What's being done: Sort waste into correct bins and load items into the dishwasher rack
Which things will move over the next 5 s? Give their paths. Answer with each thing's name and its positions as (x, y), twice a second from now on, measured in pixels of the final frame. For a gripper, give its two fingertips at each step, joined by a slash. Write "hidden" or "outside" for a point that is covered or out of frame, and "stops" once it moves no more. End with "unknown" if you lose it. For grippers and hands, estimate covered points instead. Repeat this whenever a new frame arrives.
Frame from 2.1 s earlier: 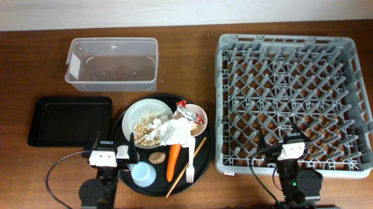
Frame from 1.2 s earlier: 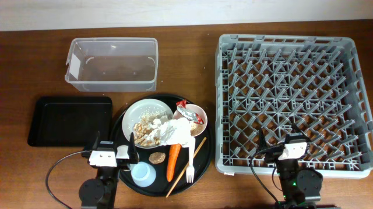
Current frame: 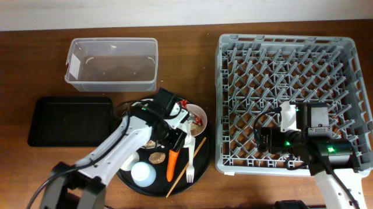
large crumpled white napkin: (178, 131) (162, 73) (143, 69) stops
small crumpled white napkin: hidden (157, 129) (157, 129) (157, 129) (159, 123) hidden (125, 70) hidden (125, 70) stops
white napkin scrap: hidden (167, 110) (167, 110) (167, 110) (167, 110) (167, 110) (167, 110) hidden (131, 74) stops
red foil wrapper: (189, 113) (188, 116) (188, 116) (188, 116) (188, 116) (188, 116) (188, 116) (189, 116) (188, 118) (186, 120) (170, 98)
robot's left gripper: (167, 136)/(183, 144) (147, 84)/(147, 84) (125, 74)/(153, 78) (149, 124)/(164, 127) (157, 105)/(157, 105) (128, 68)/(149, 70) (170, 103)/(170, 103) (124, 62)/(144, 63) (177, 112)/(183, 113) (170, 119)/(178, 121) (172, 122)/(175, 123)

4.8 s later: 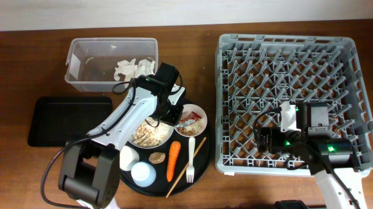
red foil wrapper: (187, 120) (144, 66) (124, 61) (122, 72) stops
light blue cup: (143, 174) (143, 174) (143, 174) hidden hidden (211, 108) (327, 133) (350, 140) stops
robot's left gripper: (171, 119)/(178, 121) (163, 86)/(163, 86) (93, 90)/(124, 87) (58, 127)/(88, 110) stops
robot's right gripper: (256, 137)/(285, 136) (256, 137)/(285, 136) (249, 137)/(276, 136) (151, 172)/(171, 149) (134, 182)/(149, 161) (167, 139)/(181, 127) (358, 118)/(372, 132) (354, 122)/outside (241, 108)/(265, 104) (124, 164)/(138, 137) (118, 167)/(127, 146)

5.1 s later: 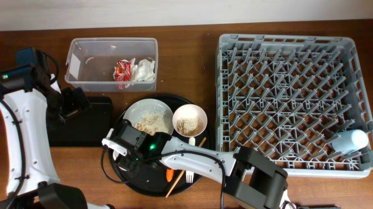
white cup: (126, 158) (225, 83) (310, 106) (337, 119) hidden hidden hidden hidden hidden hidden hidden
pink bowl: (190, 120) (191, 122) (191, 122) (191, 122) hidden hidden hidden hidden hidden (115, 103) (95, 99)
grey plate: (148, 123) (150, 122) (150, 122) (150, 122) (150, 122) (150, 122) (150, 122) (147, 125) (143, 130) (140, 133) (140, 133)
small portion of rice and scraps: (189, 125) (191, 127) (191, 127) (191, 127) hidden hidden hidden hidden hidden (115, 113) (98, 119)
large portion of rice and scraps: (150, 129) (151, 128) (151, 128) (151, 128) (151, 128) (151, 128) (151, 128) (149, 131) (145, 136) (143, 139) (143, 139)
white plastic fork: (191, 160) (189, 162) (189, 162) (189, 162) (189, 162) (189, 162) (189, 162) (190, 160) (193, 156) stops
wooden chopstick: (186, 167) (184, 168) (184, 168) (184, 168) (184, 168) (184, 168) (184, 168) (186, 167) (190, 164) stops
robot's left gripper: (58, 126)/(88, 109) (58, 126)/(88, 109) (58, 126)/(88, 108) (58, 125)/(87, 108) (58, 125)/(88, 108) (130, 129)/(158, 130) (189, 130)/(206, 147) (191, 133)/(193, 136) (189, 121)/(189, 121) (112, 97)/(112, 97) (93, 99)/(93, 99)
robot's right gripper: (119, 163)/(126, 147) (223, 78)/(239, 72) (347, 102)/(361, 111) (339, 106)/(353, 116) (308, 98)/(329, 109) (258, 113)/(283, 115) stops

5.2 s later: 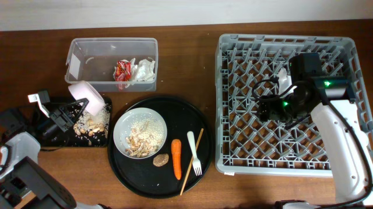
pink bowl: (87, 98) (85, 102) (164, 112) (187, 120) (188, 120) (185, 118) (182, 116) (179, 114) stops
grey plate: (140, 133) (140, 133) (140, 133) (140, 133) (140, 133) (139, 132) (138, 130) (131, 127) (106, 120) (104, 112) (98, 106)
large portion of rice and scraps: (143, 139) (143, 139) (143, 139) (143, 139) (143, 139) (142, 137) (139, 135) (133, 132) (108, 126) (93, 127) (90, 127)
white plastic fork: (194, 153) (194, 153) (194, 153) (193, 153) (193, 153) (193, 151) (193, 147) stops
wooden chopstick: (192, 162) (192, 162) (192, 162) (192, 162) (192, 162) (192, 159) (193, 155) (194, 152) stops
robot's left gripper: (87, 100)/(87, 100) (83, 101)/(83, 101) (168, 114)/(168, 114) (184, 126)/(197, 133) (160, 143)/(166, 146) (159, 149)/(160, 149) (159, 144)/(159, 144) (155, 134)/(155, 134) (127, 118)/(127, 118) (117, 107)/(117, 107) (90, 101)/(90, 101)

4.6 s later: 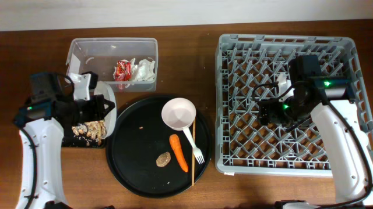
grey plate: (105, 110) (96, 105) (99, 108) (139, 140) (143, 142) (146, 144) (146, 146) (146, 149) (234, 60) hidden hidden
robot's left gripper: (115, 105)/(115, 105) (86, 99)/(86, 99) (108, 101)/(108, 101) (162, 147)/(163, 147) (137, 137)/(147, 139) (93, 138)/(109, 132) stops
robot's right gripper: (258, 120)/(284, 122) (258, 120)/(284, 122) (258, 120)/(284, 122) (258, 120)/(283, 122) (253, 121)/(278, 122) (169, 146)/(185, 142) (169, 148)/(177, 147) (171, 148)/(172, 148) (275, 61)/(275, 61) outside (328, 60)/(331, 60)

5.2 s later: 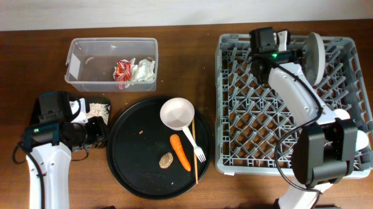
pink bowl: (177, 114) (177, 114) (177, 114) (202, 104) (316, 45) (309, 53) (302, 61) (297, 68) (281, 80) (279, 81) (279, 81)
grey plate: (315, 59) (326, 60) stops
robot's left gripper: (92, 137)/(109, 130) (92, 136)/(109, 130) (92, 137)/(109, 130) (92, 137)/(109, 130) (92, 137)/(109, 130) (92, 137)/(109, 130) (92, 137)/(109, 130) (93, 137)/(109, 130) (93, 137)/(110, 130) (92, 137)/(110, 130) (121, 134)/(141, 133)
robot's right gripper: (285, 64)/(306, 60) (197, 113)/(225, 104) (180, 119)/(200, 114) (194, 109)/(194, 109) (332, 50)/(332, 50) (317, 66)/(317, 66) (300, 67)/(301, 67) (307, 69)/(307, 69) (270, 81)/(289, 75) (192, 132)/(219, 120) (198, 137)/(226, 132)

